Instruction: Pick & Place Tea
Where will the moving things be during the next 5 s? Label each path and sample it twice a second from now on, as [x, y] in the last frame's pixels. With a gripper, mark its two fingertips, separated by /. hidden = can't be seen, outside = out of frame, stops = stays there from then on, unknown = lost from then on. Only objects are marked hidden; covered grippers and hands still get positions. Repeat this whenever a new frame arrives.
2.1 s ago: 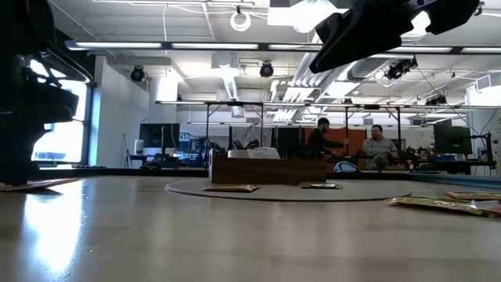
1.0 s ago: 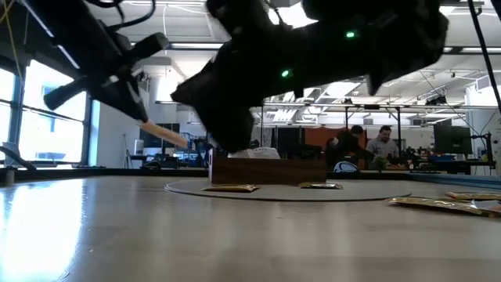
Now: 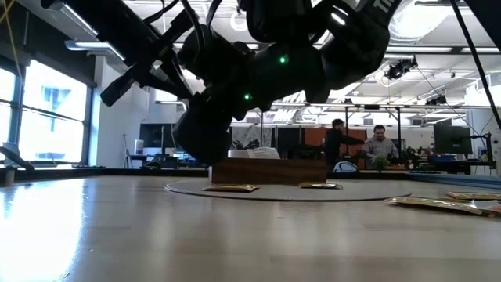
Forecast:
white and orange tea packet: hidden hidden hidden hidden [210, 105] [244, 85] [272, 99] [270, 143] [267, 147] [268, 147] [268, 154]
robot's left gripper: [195, 99]/[195, 99] [195, 99]/[195, 99] [195, 99]/[195, 98] [191, 102]/[197, 97] [184, 102]/[196, 93] [163, 118]/[176, 112] stops
robot's right gripper: [189, 114]/[194, 107] [196, 113]/[201, 107] [196, 111]/[196, 110] [197, 111]/[197, 110] [217, 117]/[217, 117] [271, 67]/[271, 67] [290, 98]/[290, 98] [277, 143]/[277, 143] [274, 131]/[274, 131] [278, 136]/[278, 136] [278, 131]/[281, 129]

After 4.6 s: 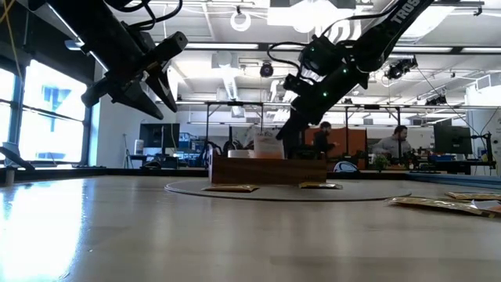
white and orange tea packet: [268, 147] [268, 156] stops
white and orange tea packet: [492, 208] [492, 208] [492, 208] [492, 208] [483, 209] [461, 199] [398, 153] [370, 105] [342, 58] hidden hidden
gold foil tea packet: [440, 205] [440, 205] [440, 205] [440, 205] [426, 204] [421, 204] stops
robot's left gripper: [165, 116]/[178, 110] [166, 116]/[178, 110] [167, 127]/[180, 121] [193, 116]/[204, 106] [199, 111]/[211, 101] [199, 111]/[210, 102] [199, 111]/[211, 101] [221, 96]/[230, 89] [262, 80]/[262, 65] [286, 10]/outside outside
robot's right gripper: [278, 137]/[279, 136] [282, 118]/[284, 115] [352, 74]/[345, 82] outside/[458, 135] [484, 229]/[448, 217] [447, 211]/[445, 210] [357, 116]/[356, 116] [318, 127]/[318, 127] [316, 57]/[316, 57] outside outside

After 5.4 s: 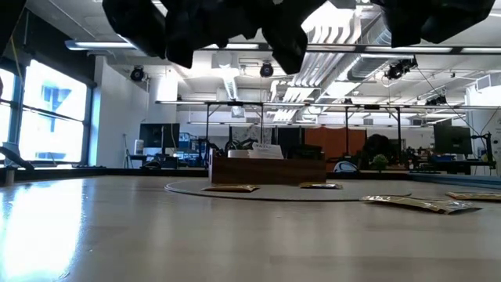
white and orange tea packet: hidden hidden hidden hidden hidden hidden hidden hidden [348, 20] [344, 38] [332, 43]
robot's left gripper: outside outside outside outside outside outside outside outside outside [351, 54]/[351, 53] [332, 62]/[333, 62]
robot's right gripper: outside outside outside outside outside outside outside outside outside [343, 27]/[337, 38] [342, 13]/[335, 25]

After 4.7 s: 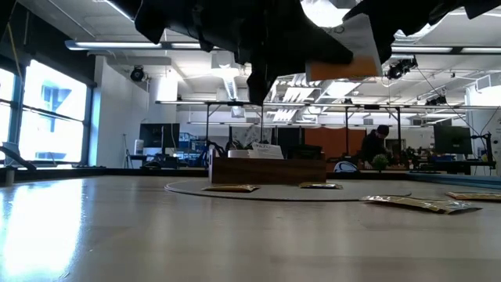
white and orange tea packet: [342, 48] [326, 41] [324, 44] [325, 49] [322, 78] [286, 101] [271, 123] [264, 145] [270, 154] stops
robot's left gripper: [350, 57]/[350, 56] [333, 53]/[334, 52] [332, 56]/[332, 55] [332, 56]/[333, 53] [298, 71]/[311, 56] [271, 27]/[282, 10] [268, 33]/[278, 18] [269, 31]/[279, 15] [267, 35]/[277, 19] [267, 35]/[276, 21] [243, 80]/[252, 72]
robot's right gripper: [344, 23]/[338, 34] [339, 16]/[333, 27] [337, 23]/[333, 29] [335, 26]/[335, 27] [336, 55]/[336, 55] [297, 85]/[297, 85] [278, 132]/[278, 132] [270, 130]/[270, 130] [280, 140]/[280, 140] [278, 140]/[278, 137] [283, 134]/[282, 132]

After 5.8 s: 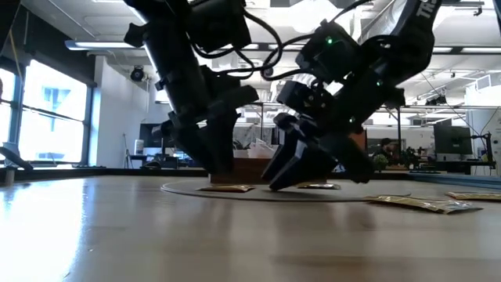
white and orange tea packet: [265, 160] [263, 160] hidden hidden [293, 160] stops
white and orange tea packet: [266, 157] [265, 157] hidden hidden [295, 157] stops
gold and orange tea packet: [225, 188] [219, 189] [235, 189] [249, 184] [265, 179] [270, 139] [275, 99] hidden hidden hidden hidden
gold foil tea packet: [423, 204] [431, 205] [459, 209] [468, 210] stops
gold foil tea packet: [319, 186] [315, 186] [336, 188] [348, 189] stops
wooden tea box: [268, 171] [267, 171] [285, 172] [296, 172] stops
round cardboard mat: [286, 189] [283, 190] [307, 191] [321, 193] stops
robot's left gripper: [217, 172]/[231, 170] [192, 179]/[208, 178] [214, 192]/[232, 189] [238, 189]/[256, 182] [230, 186]/[247, 178] [262, 114]/[273, 104] [272, 27]/[286, 12] outside outside outside outside
robot's right gripper: [273, 187]/[266, 178] [270, 195]/[264, 186] [269, 194]/[263, 186] [267, 192]/[262, 183] [281, 186]/[279, 181] [280, 150]/[279, 149] [285, 99]/[285, 99] outside outside outside outside

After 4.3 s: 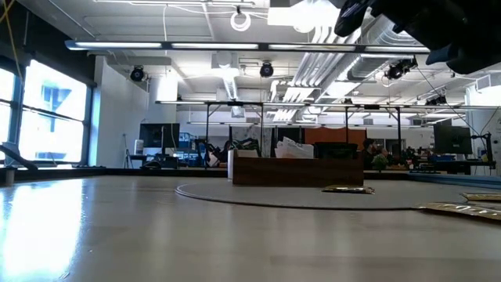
robot's left gripper: outside outside [174, 13]/[186, 6] [272, 5]/outside outside outside outside [327, 16]/outside outside outside outside
robot's right gripper: outside outside outside outside outside outside outside outside outside outside outside/[299, 0]

